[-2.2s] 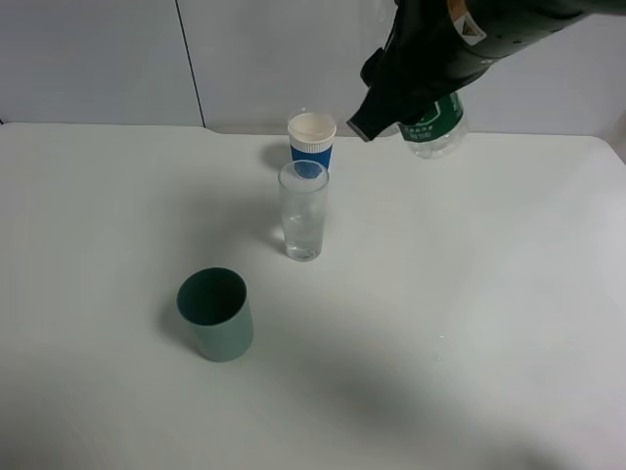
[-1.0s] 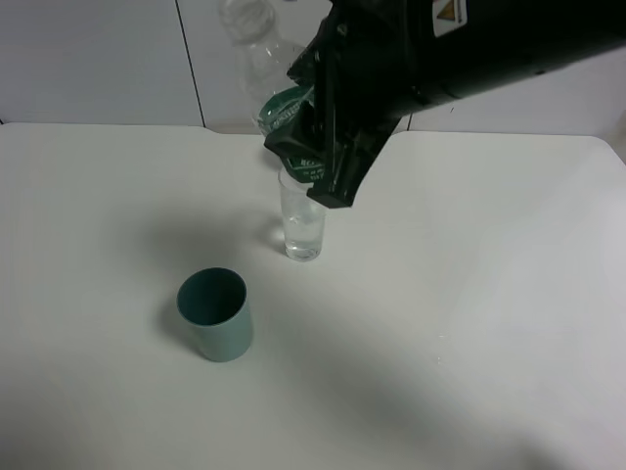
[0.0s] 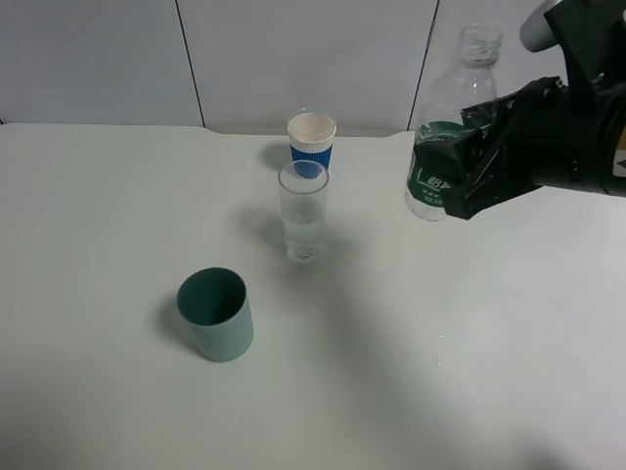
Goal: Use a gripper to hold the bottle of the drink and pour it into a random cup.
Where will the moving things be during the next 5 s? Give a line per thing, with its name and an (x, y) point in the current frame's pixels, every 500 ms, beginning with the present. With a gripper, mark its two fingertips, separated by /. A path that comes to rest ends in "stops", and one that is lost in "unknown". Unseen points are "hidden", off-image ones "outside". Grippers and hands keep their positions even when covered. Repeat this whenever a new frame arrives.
clear plastic bottle with green label: (452, 129) (447, 157) (461, 168) (479, 152) (495, 169) (486, 189) (476, 201) (471, 207) stops
black robot gripper: (416, 151)/(464, 115) (417, 175)/(459, 142) (433, 179)/(473, 152) (450, 162)/(493, 138) (464, 179)/(511, 156) (456, 199)/(500, 181) (449, 210)/(492, 193) (445, 214)/(490, 198) (444, 212)/(493, 198) (443, 211)/(497, 197) (460, 187)/(512, 174)

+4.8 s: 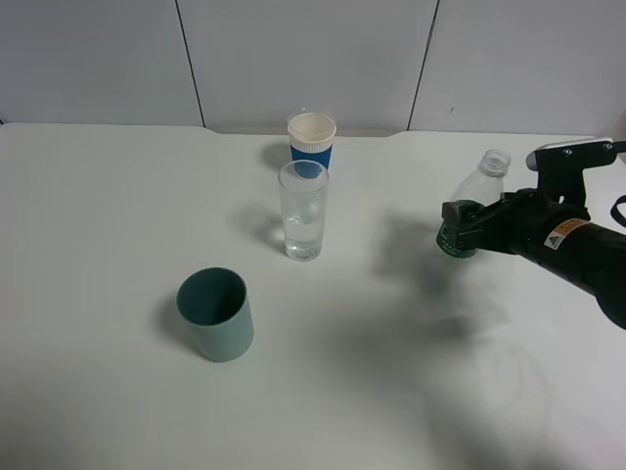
black robot gripper: (443, 211)/(499, 197) (478, 161)/(527, 150) (513, 112)/(554, 103) (548, 63)/(582, 56) outside outside outside outside outside outside outside

